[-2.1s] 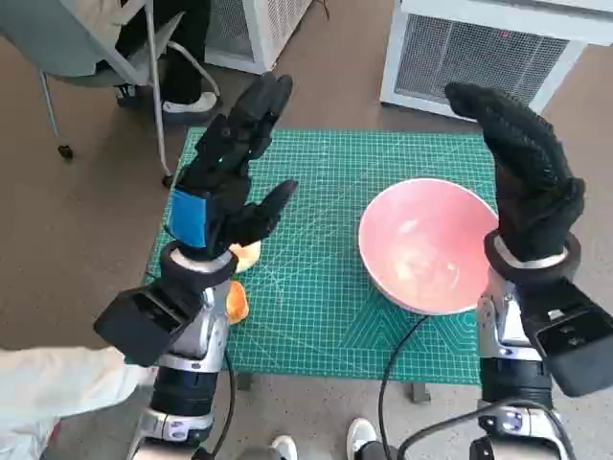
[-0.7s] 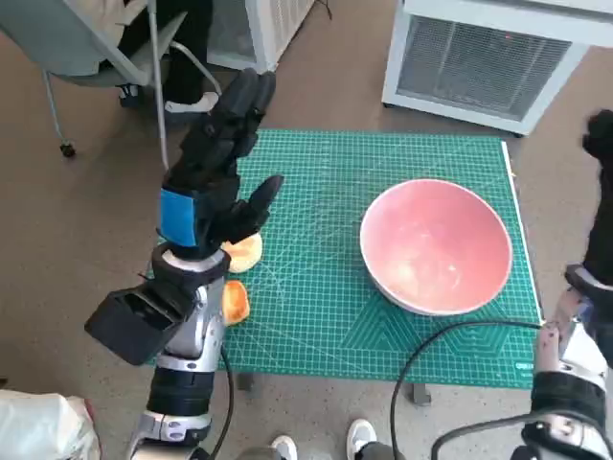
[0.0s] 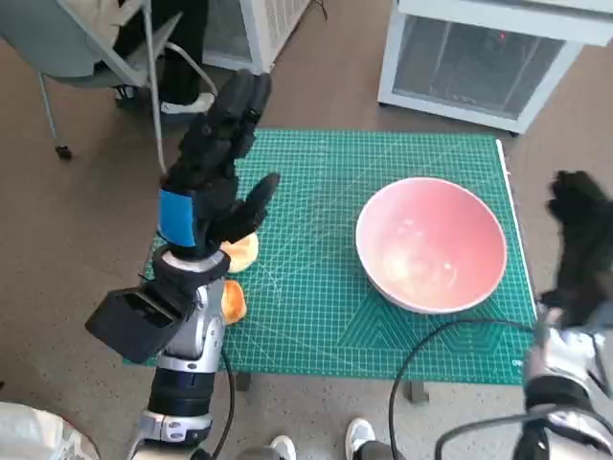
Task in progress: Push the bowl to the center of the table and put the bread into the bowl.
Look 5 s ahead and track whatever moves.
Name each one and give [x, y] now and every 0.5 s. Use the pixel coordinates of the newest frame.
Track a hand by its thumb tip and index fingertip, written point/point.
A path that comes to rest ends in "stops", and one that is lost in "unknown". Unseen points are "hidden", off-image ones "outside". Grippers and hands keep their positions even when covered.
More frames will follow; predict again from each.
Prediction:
pink bowl: [434, 246] [429, 244] [402, 233] [373, 224] [354, 223] stops
left robot hand: [277, 176]/[265, 77] [269, 182]/[257, 87] [257, 189]/[241, 98] [248, 196]/[231, 105] [237, 205]/[219, 111] [212, 264]/[199, 179] [187, 318]/[196, 237] [192, 341]/[208, 267] [216, 335]/[229, 265] [223, 330]/[230, 266] [222, 332]/[232, 278]
right robot hand: [610, 203]/[565, 177] [553, 200]/[510, 190] [516, 184]/[475, 175] [490, 156]/[450, 149] [466, 138]/[427, 135] [507, 107]/[458, 98] [545, 117]/[447, 56] [553, 156]/[429, 71] [544, 168]/[420, 83] [535, 177]/[413, 92] [533, 182]/[413, 95]

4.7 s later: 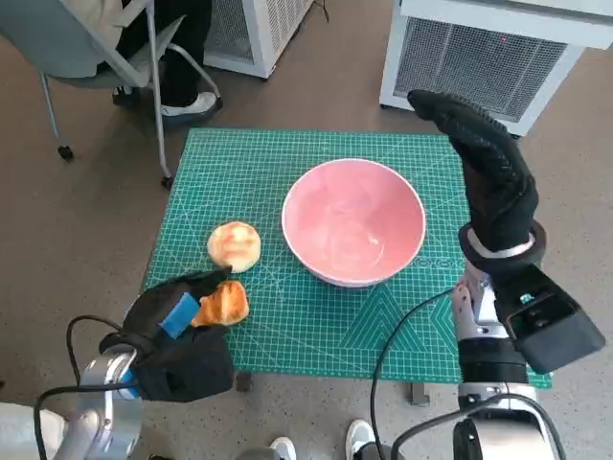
long ridged bread roll: [208, 308] [208, 310] [220, 269] [233, 228] [245, 187] [303, 182] [339, 189] [348, 216] [356, 235] [350, 237] [344, 238]
left robot hand: [224, 331]/[230, 270] [220, 333]/[234, 284] [234, 296]/[248, 242] [248, 259]/[262, 200] [262, 221]/[276, 158] [312, 210]/[339, 156] [341, 214]/[376, 167] [336, 228]/[375, 177] [316, 228]/[358, 165] [279, 232]/[315, 166] [242, 237]/[271, 167]
right robot hand: [532, 182]/[411, 96] [533, 182]/[414, 95] [534, 185]/[415, 96] [534, 187]/[416, 98] [534, 190]/[418, 100] [539, 192]/[421, 101] [544, 195]/[425, 105] [546, 198]/[428, 108] [546, 198]/[428, 108] [543, 198]/[426, 108] [541, 198]/[424, 109]

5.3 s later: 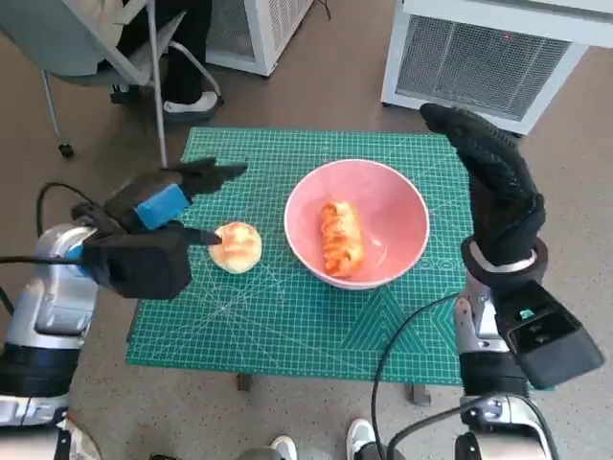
round bread bun: [235, 246] [235, 246] [235, 246] [232, 246] [236, 193] [295, 166] [356, 185] [364, 214] [374, 228] [382, 232] [382, 232]
left robot hand: [219, 240]/[245, 168] [231, 260]/[256, 199] [233, 269]/[263, 224] [232, 268]/[262, 232] [240, 218]/[266, 178] [293, 194]/[326, 151] [350, 211]/[390, 177] [354, 233]/[402, 196] [353, 225]/[399, 168] [337, 203]/[356, 117] [315, 189]/[310, 85]
right robot hand: [539, 197]/[423, 109] [538, 198]/[423, 111] [536, 199]/[420, 110] [538, 203]/[421, 113] [539, 203]/[422, 113] [541, 202]/[422, 113] [545, 205]/[426, 115] [549, 213]/[428, 122] [555, 215]/[435, 123] [561, 212]/[443, 119] [571, 185]/[447, 92]

